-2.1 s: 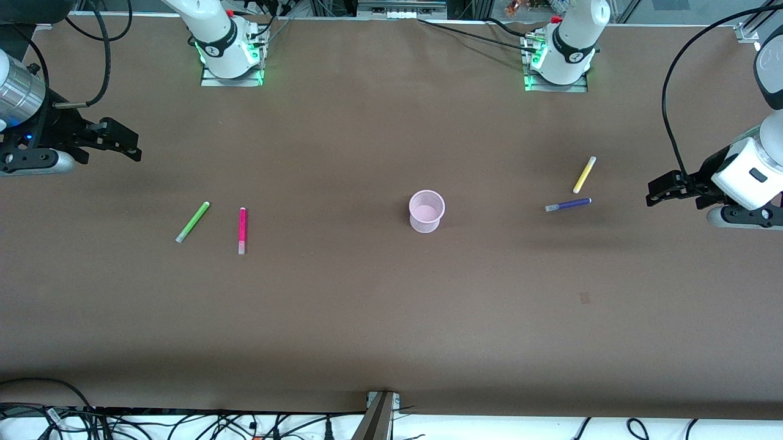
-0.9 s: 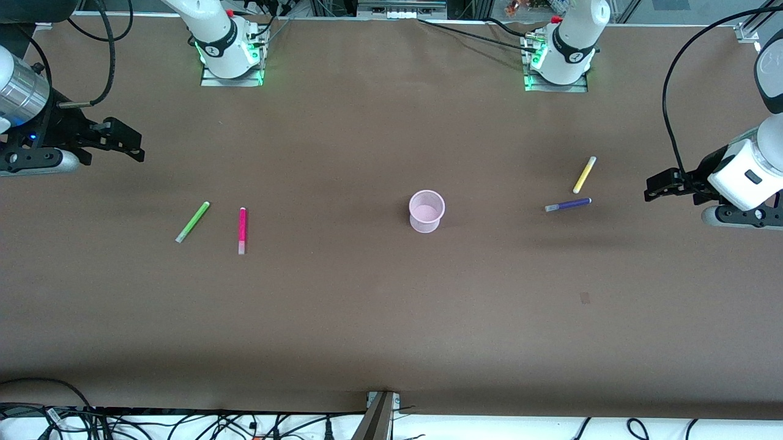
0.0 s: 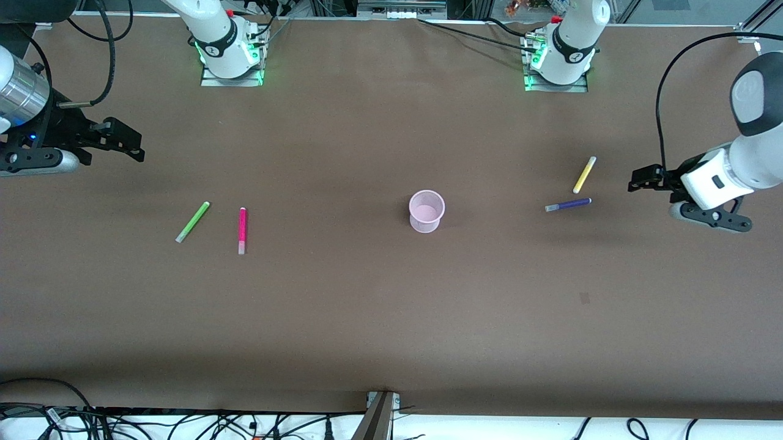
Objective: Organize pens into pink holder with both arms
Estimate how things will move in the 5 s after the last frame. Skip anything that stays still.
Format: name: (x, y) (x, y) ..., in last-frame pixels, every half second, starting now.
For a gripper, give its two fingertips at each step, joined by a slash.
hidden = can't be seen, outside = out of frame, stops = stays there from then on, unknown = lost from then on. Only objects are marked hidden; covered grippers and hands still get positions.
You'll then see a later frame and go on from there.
robot's left gripper: (630, 187)/(669, 198) (610, 186)/(646, 183) (593, 198)/(617, 175) (598, 202)/(611, 170) (604, 206)/(607, 173) (581, 210)/(577, 178) (574, 213)/(571, 183) (580, 217)/(576, 187) (578, 221)/(573, 192) (572, 221)/(567, 193) (569, 217)/(566, 202)

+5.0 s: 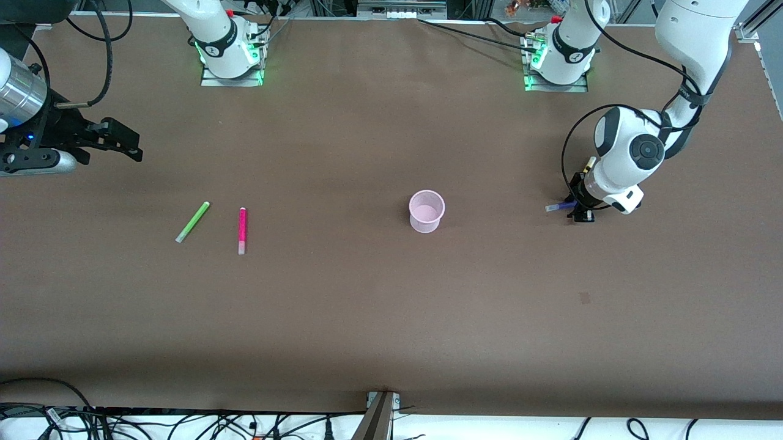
purple pen: (569, 204) (564, 208) (559, 212) (532, 210) (504, 208) (479, 208) (462, 213) (450, 215) (446, 210) (442, 205) (434, 206)
robot's left gripper: (569, 217)/(566, 202) (568, 213)/(567, 208) (561, 217)/(561, 212) (538, 222)/(540, 215) (493, 210)/(495, 204) (477, 211)/(479, 205) (451, 218)/(455, 213) (450, 219)/(453, 213) (447, 211)/(450, 206) (444, 209)/(447, 204) (439, 208)/(442, 203)
robot's right gripper: (91, 160)/(139, 157) (91, 160)/(139, 157) (91, 160)/(139, 157) (90, 160)/(138, 158) (90, 160)/(138, 158) (90, 160)/(138, 158) (91, 160)/(138, 158) (106, 168)/(152, 165) (163, 216)/(203, 211) (193, 227)/(228, 223) (211, 222)/(241, 220)

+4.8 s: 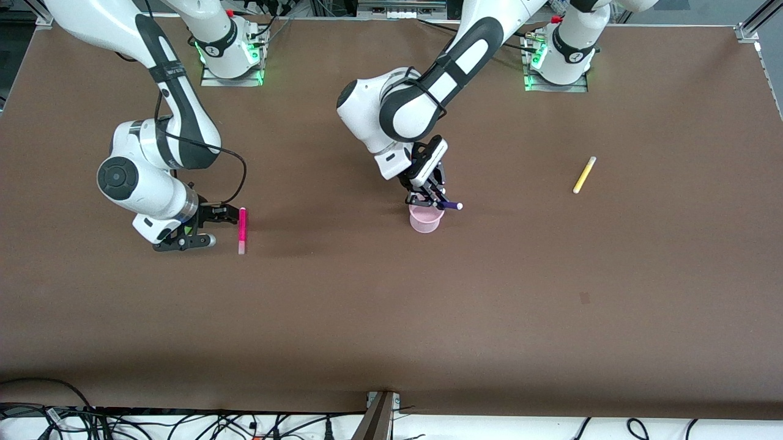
pink pen: (242, 230) (242, 230) (242, 230) (242, 230) (243, 230) (262, 227) (306, 212) (363, 191) (394, 189) (419, 192) (432, 193)
robot's left gripper: (441, 208)/(445, 203) (438, 210)/(443, 203) (439, 222)/(451, 201) (490, 234)/(502, 206) (553, 245)/(580, 209) (614, 238)/(657, 220) (646, 224)/(689, 215) (645, 212)/(689, 203) (628, 213)/(670, 205) (635, 208)/(677, 202) (632, 207)/(673, 202)
robot's right gripper: (202, 224)/(233, 221) (218, 218)/(246, 216) (227, 216)/(248, 214) (232, 215)/(250, 214) (239, 216)/(245, 215) (263, 213)/(268, 213) (310, 193)/(315, 195) (371, 171)/(375, 175) (412, 183)/(414, 189) (441, 186)/(442, 193) (447, 181)/(448, 187)

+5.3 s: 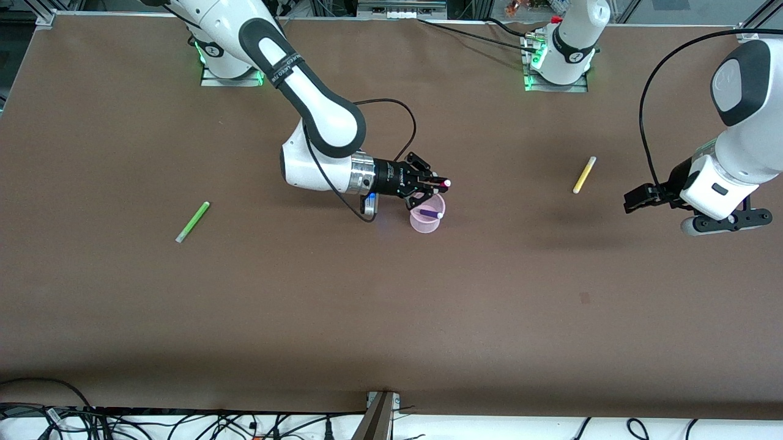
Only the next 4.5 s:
robot's left gripper: (627, 208)/(669, 204) (628, 209)/(671, 207) (629, 209)/(672, 208) (632, 210)/(675, 209) (633, 211)/(677, 211) (634, 210)/(679, 210) (639, 204)/(688, 211) (646, 192)/(696, 200) stops
robot's right gripper: (446, 183)/(446, 189) (444, 186)/(444, 192) (442, 186)/(443, 196) (440, 177)/(443, 206) (396, 168)/(415, 193) (274, 171)/(299, 184) (182, 156)/(223, 158) (114, 156)/(160, 155) (112, 155)/(159, 152) (97, 157)/(144, 154)

